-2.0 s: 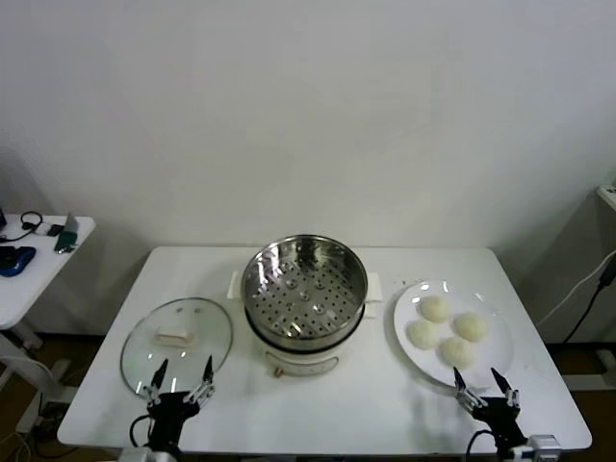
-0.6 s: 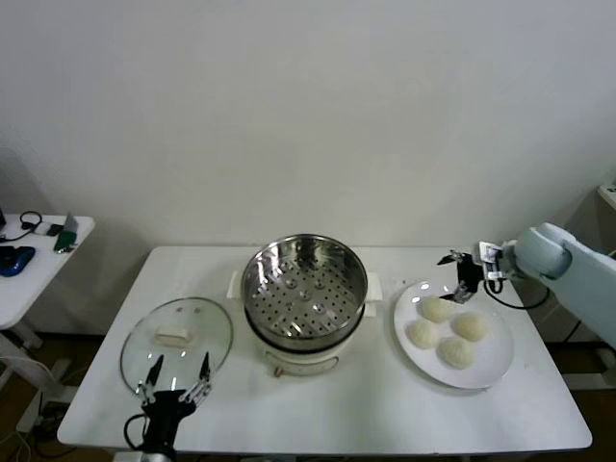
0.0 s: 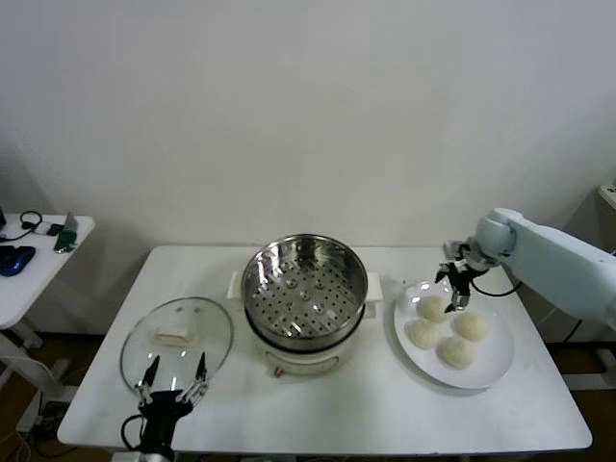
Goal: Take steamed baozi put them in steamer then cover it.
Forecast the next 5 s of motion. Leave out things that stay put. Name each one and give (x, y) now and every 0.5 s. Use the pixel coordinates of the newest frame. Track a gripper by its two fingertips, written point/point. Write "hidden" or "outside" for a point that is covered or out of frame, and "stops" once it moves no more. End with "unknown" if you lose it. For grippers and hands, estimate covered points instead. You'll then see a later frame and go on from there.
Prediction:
white steamed baozi: (435, 309) (431, 308) (433, 306) (393, 282) (353, 257) (325, 247) (314, 258) (305, 268) stops
robot's right gripper: (436, 287)/(444, 316) (435, 293)/(441, 318) (435, 291)/(441, 312) (412, 242)/(425, 263) (337, 220)/(362, 235) (304, 248)/(330, 255) (297, 261)/(321, 267) (292, 246)/(325, 257) (376, 228)/(402, 256) (422, 281)/(435, 315) (425, 305)/(435, 338)

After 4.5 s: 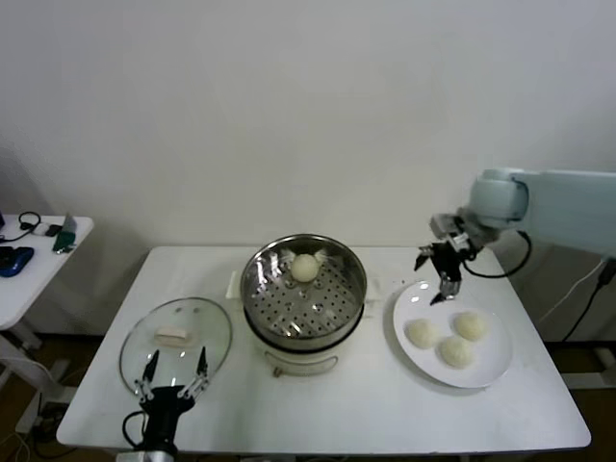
white steamed baozi: (423, 334) (422, 334) (421, 333) (421, 333) (423, 312) (384, 301) (335, 293) (285, 285) (273, 287) stops
robot's right gripper: (422, 281)/(435, 315) (425, 305)/(435, 338) (419, 312)/(428, 345) (420, 319)/(428, 346) (420, 297)/(429, 323) (377, 230)/(387, 258) (295, 248)/(307, 276) (273, 269)/(284, 295) (269, 277)/(279, 303) (291, 262)/(306, 294) (411, 270)/(426, 306)

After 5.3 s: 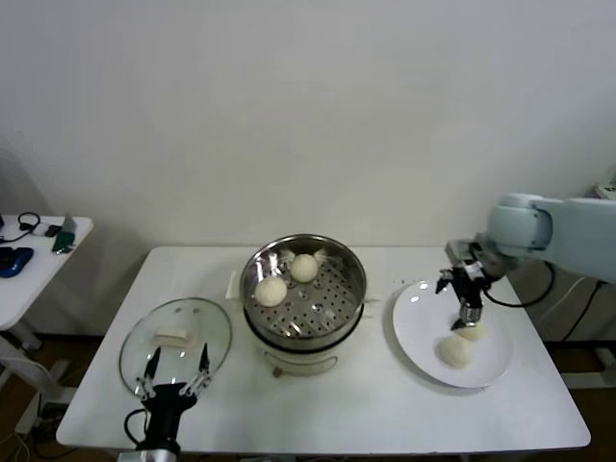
white steamed baozi: (457, 351) (457, 351) (457, 351) (450, 342) (435, 290) (374, 261) (325, 295) (306, 310) (297, 314) stops
robot's left gripper: (159, 348)/(204, 344) (159, 353)/(204, 349) (158, 354)/(203, 350) (160, 355)/(205, 351) (161, 356)/(206, 352) (159, 356)/(205, 353) (154, 358)/(200, 354) (152, 359)/(199, 355) (154, 360)/(200, 355) (160, 358)/(206, 355) (161, 363)/(206, 360)
robot's right gripper: (444, 301)/(458, 338) (458, 327)/(469, 363) (458, 334)/(466, 366) (449, 329)/(458, 356) (433, 271)/(446, 297) (358, 241)/(384, 262) (307, 294)/(336, 305) (288, 306)/(317, 315) (291, 286)/(327, 300) (411, 244)/(438, 273) (470, 292)/(488, 325)

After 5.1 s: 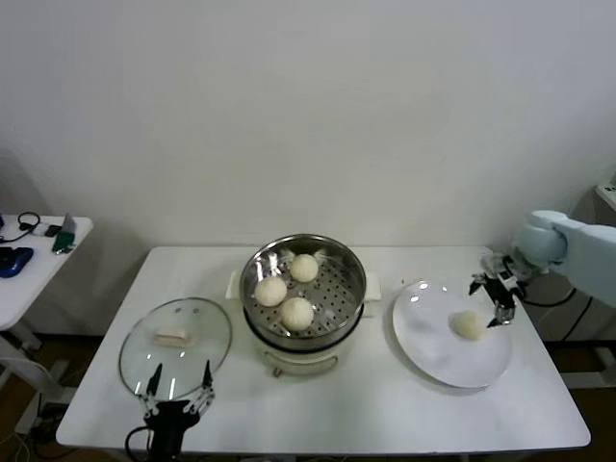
white steamed baozi: (471, 326) (471, 326) (468, 324) (451, 288) (369, 246) (338, 268) (330, 288) stops
robot's left gripper: (161, 364)/(207, 361) (163, 367)/(208, 363) (163, 367)/(209, 363) (165, 365)/(211, 362) (162, 360)/(208, 357) (157, 361)/(203, 358) (158, 361)/(204, 358) (157, 359)/(204, 356) (163, 353)/(208, 352) (168, 341)/(212, 342) (162, 327)/(207, 331)
robot's right gripper: (473, 297)/(490, 330) (471, 308)/(485, 340) (467, 311)/(476, 337) (444, 269)/(453, 294) (362, 220)/(373, 249) (332, 260)/(344, 287) (330, 277)/(341, 304) (323, 254)/(334, 287) (340, 192)/(335, 228) (433, 168)/(406, 193) (478, 233)/(444, 245)

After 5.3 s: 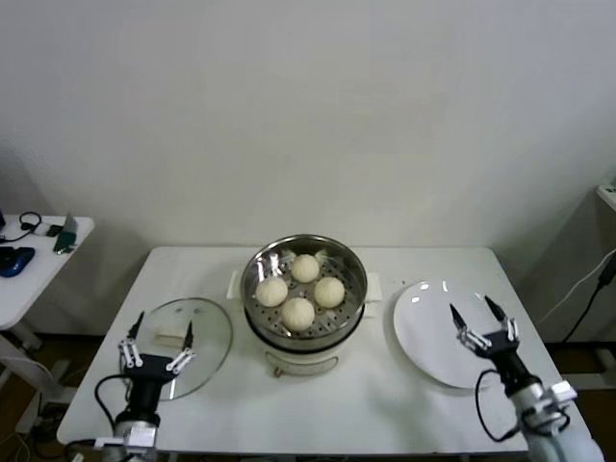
glass lid with white handle: (176, 348) (176, 348) (176, 348) (176, 348) (176, 348) (164, 328) (151, 307) (166, 290) (224, 279) (278, 271) (313, 278)
robot's left gripper: (145, 313)/(191, 322) (137, 319)/(167, 334) (154, 326)/(170, 344) (158, 318)/(168, 338) (161, 315)/(168, 332) (165, 322)/(167, 327) (146, 306)/(147, 309) (122, 244)/(124, 247) (196, 228)/(198, 231) (266, 238)/(267, 240) (299, 246)/(300, 249)
robot's right gripper: (487, 299)/(452, 306) (484, 349)/(447, 351) (483, 364)/(446, 364) (482, 371)/(445, 371) (479, 375)/(441, 375) (477, 376)/(439, 376) (483, 375)/(444, 375) (485, 371)/(444, 371) (482, 364)/(442, 364) (485, 366)/(445, 366) (486, 368)/(446, 368)

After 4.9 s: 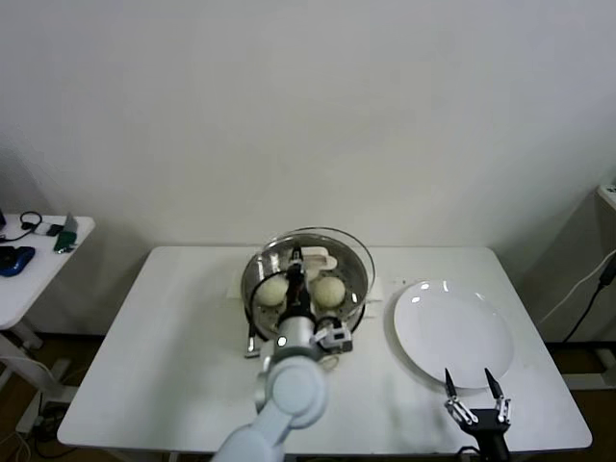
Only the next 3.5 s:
glass lid with white handle: (314, 277) (309, 283) (304, 286) stops
robot's left gripper: (297, 244)/(298, 247) (298, 251)/(298, 254) (296, 255)/(296, 258) (299, 256)/(300, 258) (302, 252)/(305, 267) (285, 244)/(299, 274) (214, 241)/(253, 263) (168, 301)/(211, 306)

